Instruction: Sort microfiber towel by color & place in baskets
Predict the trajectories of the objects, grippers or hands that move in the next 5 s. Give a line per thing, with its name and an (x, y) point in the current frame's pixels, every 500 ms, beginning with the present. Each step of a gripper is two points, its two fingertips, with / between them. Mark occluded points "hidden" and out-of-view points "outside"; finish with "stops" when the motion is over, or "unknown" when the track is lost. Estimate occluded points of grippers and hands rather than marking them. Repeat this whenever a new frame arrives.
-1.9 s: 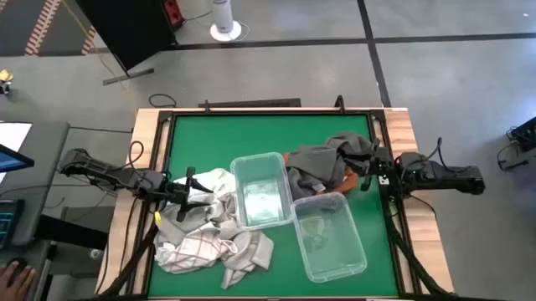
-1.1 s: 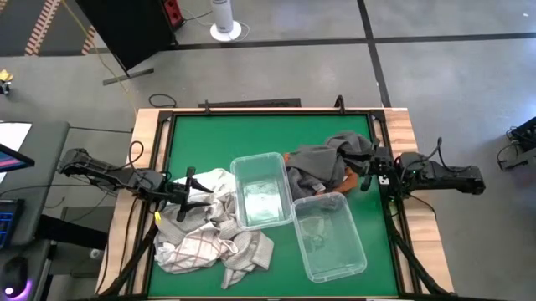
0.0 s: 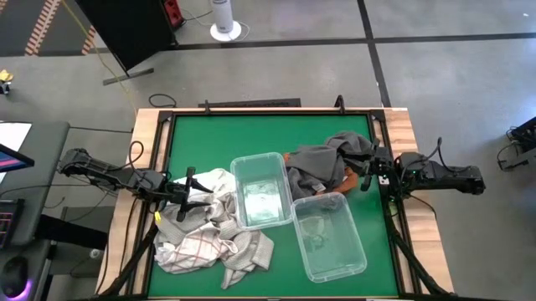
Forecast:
robot's left gripper: (214, 195)/(211, 206) (214, 195)/(211, 206) (213, 191)/(210, 202) (213, 187)/(211, 198) (207, 177)/(205, 189) (213, 174)/(212, 184) (214, 179)/(214, 190) (218, 169)/(219, 181) (222, 149)/(224, 161) (231, 165)/(230, 177) (216, 195)/(216, 207)
robot's right gripper: (343, 159)/(345, 154) (343, 159)/(345, 154) (343, 159)/(345, 154) (343, 159)/(345, 153) (346, 154)/(347, 149) (341, 157)/(343, 151) (328, 163)/(332, 150) (323, 159)/(329, 145) (325, 159)/(325, 158) (323, 163)/(328, 151) (337, 142)/(345, 129)

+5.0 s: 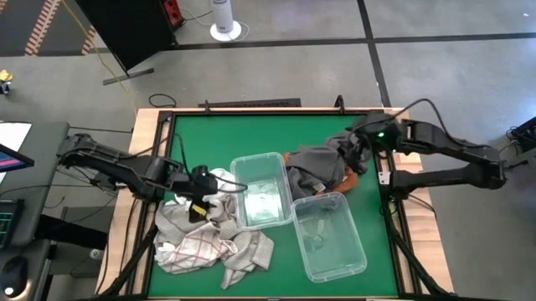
white towel: (206, 189) (206, 189) (208, 173) (210, 158) (220, 145) (248, 155) (266, 189) (262, 196) stops
robot's left gripper: (216, 195)/(216, 207) (209, 194)/(211, 206) (218, 202)/(218, 202) (207, 141)/(207, 141) (205, 109)/(205, 109) (246, 112)/(246, 112) (271, 158)/(271, 158) (256, 186)/(256, 186) (256, 186)/(257, 196) (244, 181)/(243, 196) (210, 211)/(210, 226)
robot's right gripper: (337, 142)/(345, 129) (335, 135)/(343, 122) (333, 134)/(341, 120) (333, 134)/(341, 121) (332, 133)/(340, 120) (333, 131)/(342, 118) (343, 132)/(353, 120) (339, 134)/(348, 122) (331, 143)/(338, 129) (328, 146)/(336, 133) (323, 143)/(331, 130)

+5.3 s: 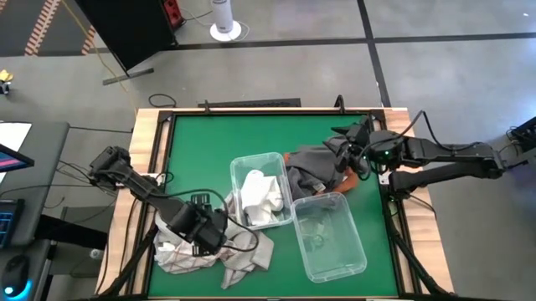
red-checked white towel: (196, 249) (196, 249) (194, 245) (208, 189) (219, 167) (229, 144) (220, 123) (215, 107) (222, 99) (237, 94) (244, 92)
light gray waffle towel: (180, 222) (180, 223) (183, 226) (198, 192) (215, 159) (232, 126) (224, 98) (240, 67) stops
white towel: (174, 244) (174, 244) (174, 240) (186, 207) (192, 195) (198, 182) (201, 177) stops
robot's left gripper: (208, 217)/(209, 231) (205, 221)/(205, 230) (211, 220)/(211, 220) (216, 157)/(216, 158) (229, 121)/(229, 121) (210, 86)/(210, 87) (170, 42)/(170, 43) (180, 2)/(180, 2) outside (210, 1)/(210, 2) (212, 1)/(212, 2)
robot's right gripper: (322, 142)/(331, 128) (322, 143)/(331, 129) (323, 144)/(331, 131) (323, 144)/(331, 131) (321, 145)/(330, 132) (322, 143)/(331, 130) (322, 143)/(331, 130) (320, 144)/(329, 132) (318, 142)/(327, 129) (285, 167)/(289, 149) (247, 171)/(251, 153)

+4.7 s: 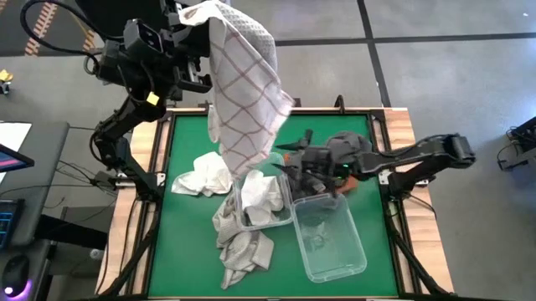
red-checked white towel: (245, 92) (243, 92) (247, 95) (252, 98) (266, 123) (287, 141) (291, 151) (296, 156) (301, 160) (307, 164) (300, 177)
light gray waffle towel: (243, 65) (241, 65) (245, 71) (249, 77) (248, 107) (253, 132) (241, 144) (248, 156) (260, 169) (272, 182) (265, 195)
robot's left gripper: (210, 1)/(210, 2) outside outside (220, 16)/(221, 17) (242, 61)/(242, 62) (262, 92)/(262, 93) (243, 108)/(244, 109) (267, 160)/(267, 161) (265, 171)/(265, 172) (268, 188)/(267, 189) (259, 198)/(259, 199)
robot's right gripper: (270, 165)/(274, 148) (236, 178)/(240, 159) (221, 174)/(228, 156) (233, 144)/(233, 143) (266, 145)/(266, 144) (288, 141)/(288, 140) (293, 137)/(293, 136) (295, 132)/(295, 131) (309, 119)/(309, 118) (297, 135)/(297, 134) (284, 156)/(283, 155)

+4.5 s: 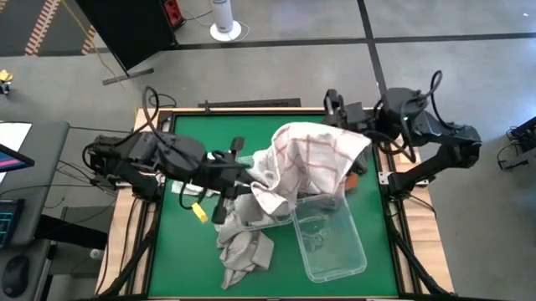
red-checked white towel: (307, 164) (300, 177) (293, 190) (286, 203) (277, 182) (270, 167) (269, 172) (269, 177) (268, 181) (281, 180) (281, 181)
light gray waffle towel: (272, 182) (265, 195) (257, 208) (250, 222) (249, 205) (250, 190) (254, 184) (255, 188) (255, 192) (260, 201) (262, 203)
robot's left gripper: (268, 188)/(267, 189) (259, 198)/(259, 199) (245, 207)/(245, 209) (239, 217)/(239, 219) (232, 205)/(232, 206) (262, 150)/(262, 151) (279, 146)/(279, 147) (279, 150)/(279, 151) (267, 152)/(267, 153) (258, 172)/(258, 173) (261, 179)/(261, 180)
robot's right gripper: (297, 135)/(297, 134) (284, 156)/(283, 155) (277, 167)/(277, 166) (275, 184)/(275, 183) (261, 169)/(261, 168) (259, 130)/(260, 129) (272, 146)/(272, 144) (281, 166)/(281, 155) (303, 154)/(304, 136) (334, 140)/(341, 123) (326, 151)/(332, 135)

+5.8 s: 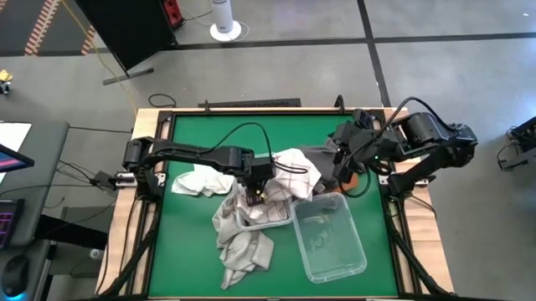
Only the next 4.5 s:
red-checked white towel: (280, 181) (280, 181) (279, 182) (278, 182) (272, 180) (267, 185) (268, 189) (270, 189) (269, 193) (269, 197)
robot's left gripper: (257, 181)/(258, 190) (269, 167)/(268, 179) (292, 178)/(288, 190) (289, 178)/(288, 182) (271, 174)/(271, 174) (244, 207)/(244, 207) (259, 196)/(258, 203) (269, 167)/(268, 180) (265, 174)/(265, 184) (261, 188)/(259, 198)
robot's right gripper: (322, 152)/(328, 136) (322, 153)/(328, 136) (333, 150)/(341, 134) (333, 150)/(340, 134) (332, 150)/(340, 133) (332, 149)/(340, 132) (330, 145)/(338, 128) stops

